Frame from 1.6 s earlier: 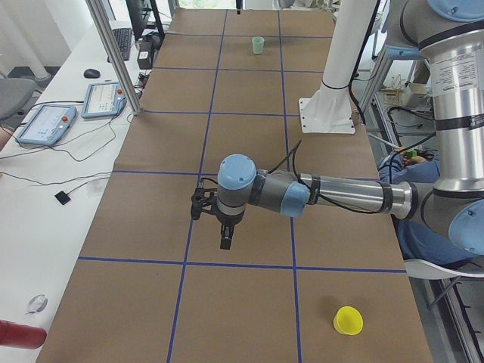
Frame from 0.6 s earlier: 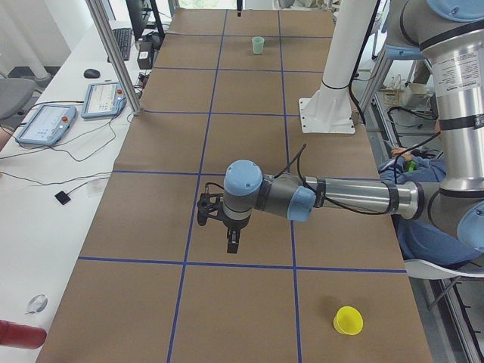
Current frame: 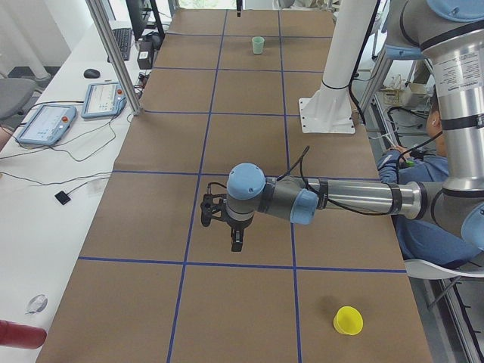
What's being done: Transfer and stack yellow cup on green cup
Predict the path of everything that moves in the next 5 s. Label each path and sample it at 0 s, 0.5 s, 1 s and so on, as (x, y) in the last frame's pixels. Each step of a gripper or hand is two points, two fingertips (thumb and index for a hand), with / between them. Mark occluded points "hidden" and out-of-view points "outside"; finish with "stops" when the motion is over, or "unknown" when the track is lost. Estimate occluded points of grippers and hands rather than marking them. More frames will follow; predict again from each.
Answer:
hand on the left: (398, 149)/(396, 146) (389, 142)/(385, 140) (380, 135)/(374, 134) stops
hand on the right: (407, 157)/(402, 155) (402, 155)/(396, 154) (398, 152)/(390, 152) (400, 151)/(392, 153) stops
robot's left gripper: (235, 245)/(237, 219) (240, 248)/(241, 221) (259, 266)/(257, 239) (305, 302)/(298, 273) (343, 333)/(333, 303) (338, 331)/(327, 301) (306, 326)/(289, 299) (298, 321)/(274, 300) (273, 302)/(250, 286) (275, 298)/(249, 289) (296, 304)/(269, 304)

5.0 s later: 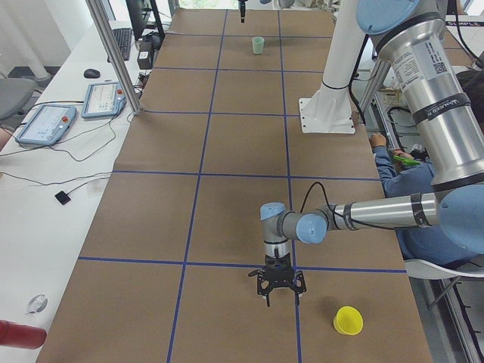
yellow cup: (348, 321) (348, 321) (348, 321) (350, 321) (352, 321) (354, 321) (356, 322) (360, 333) (364, 348) (357, 361) (337, 361)
robot's left gripper: (296, 304)/(269, 304) (318, 301)/(292, 309) (333, 294)/(309, 303) (343, 302)/(319, 311) (351, 310)/(327, 320) (364, 313)/(341, 323) (370, 322)/(346, 333) (369, 325)/(349, 333) (377, 348)/(357, 355) outside outside

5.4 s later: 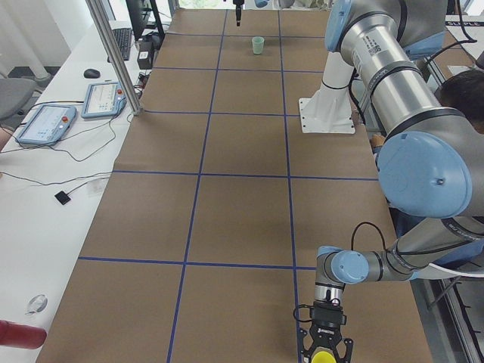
yellow cup: (324, 361) (314, 359) (294, 351) (248, 331) (215, 278) (193, 200) (181, 134) (199, 96) (209, 84) (217, 76) (223, 75)
robot's left gripper: outside outside/(296, 360) outside (265, 348)/(245, 340) (204, 301)/(190, 289) (164, 207)/(160, 194) (179, 142)/(182, 132) (195, 105)/(203, 98) (212, 90)/(222, 84) (214, 80)/(225, 75) (220, 78)/(231, 76)
robot's right gripper: (242, 35)/(242, 31) (240, 35)/(240, 31) (240, 35)/(241, 31) (241, 35)/(241, 32) (239, 34)/(239, 31) (234, 34)/(234, 32) (230, 35)/(228, 33) (220, 39)/(216, 36) (210, 40)/(208, 38) (214, 47)/(213, 46) (221, 51)/(221, 51)

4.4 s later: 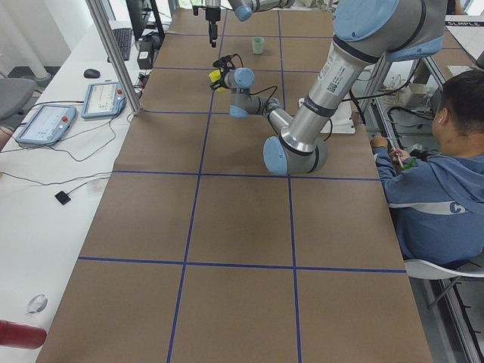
yellow cup: (216, 76) (222, 75) (228, 74) (234, 72) (235, 71) (236, 70) (237, 69) (237, 69) (239, 71) (240, 70) (240, 55)
robot's left gripper: (214, 82)/(224, 77) (219, 78)/(230, 75) (227, 80)/(238, 77) (231, 79)/(243, 76) (233, 77)/(244, 74) (232, 75)/(244, 72) stops
robot's right gripper: (213, 46)/(212, 44) (220, 51)/(220, 51) (225, 52)/(225, 53) (230, 58)/(229, 59) (233, 62)/(232, 63) (234, 64)/(233, 64) (235, 66)/(234, 66) (235, 67)/(234, 66) (235, 67)/(235, 67) (236, 64)/(236, 64) (234, 52)/(234, 52)

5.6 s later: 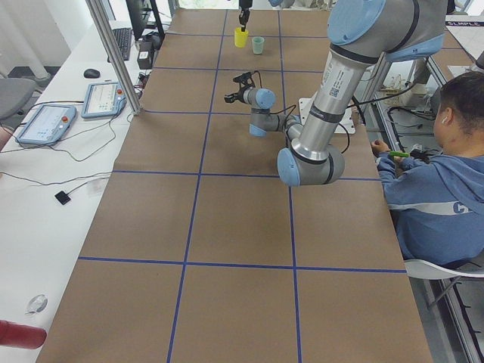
yellow cup: (240, 38) (250, 30) (255, 30) (257, 32) (258, 33) (258, 33) (257, 33) (256, 36) (257, 38) (258, 40) (258, 42)
hand on the left: (383, 142)/(376, 141) (387, 140)/(381, 139) (385, 138)/(380, 136) (389, 140)/(382, 138) (394, 145)/(386, 142) (394, 147)/(388, 146) (395, 150)/(390, 149) (395, 153)/(390, 152) (397, 153)/(394, 151) (402, 151)/(401, 147) (407, 150)/(409, 144)
robot's left gripper: (227, 96)/(241, 90) (220, 105)/(233, 97) (219, 108)/(231, 99) (219, 108)/(231, 99) (219, 108)/(232, 99) (219, 109)/(232, 99) (219, 109)/(232, 100) (219, 108)/(232, 99) (219, 109)/(231, 99) (198, 124)/(209, 116) (164, 163)/(174, 152)
robot's right gripper: (245, 36)/(245, 36) (256, 32)/(256, 31) (260, 33)/(260, 33) (263, 37)/(264, 37) (263, 36)/(263, 36) (261, 36)/(262, 36) (261, 37)/(261, 37) (261, 37)/(261, 37) (259, 37)/(263, 34) (251, 28)/(257, 25) (244, 24)/(250, 20)

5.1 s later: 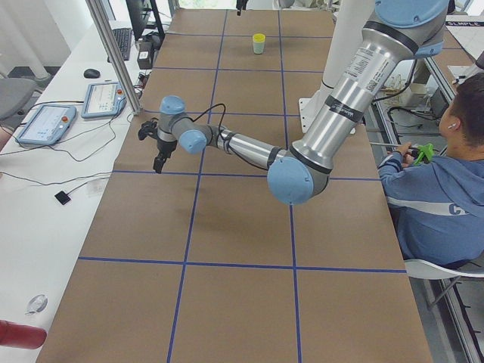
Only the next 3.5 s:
hand on the left: (408, 149)/(411, 143) outside outside outside (404, 152)/(402, 149) outside outside outside
robot's left gripper: (159, 173)/(168, 160) (152, 214)/(164, 194) (183, 238)/(192, 214) (213, 249)/(219, 223) (222, 251)/(227, 225) (222, 248)/(225, 222) (224, 249)/(227, 223) (223, 245)/(227, 219)

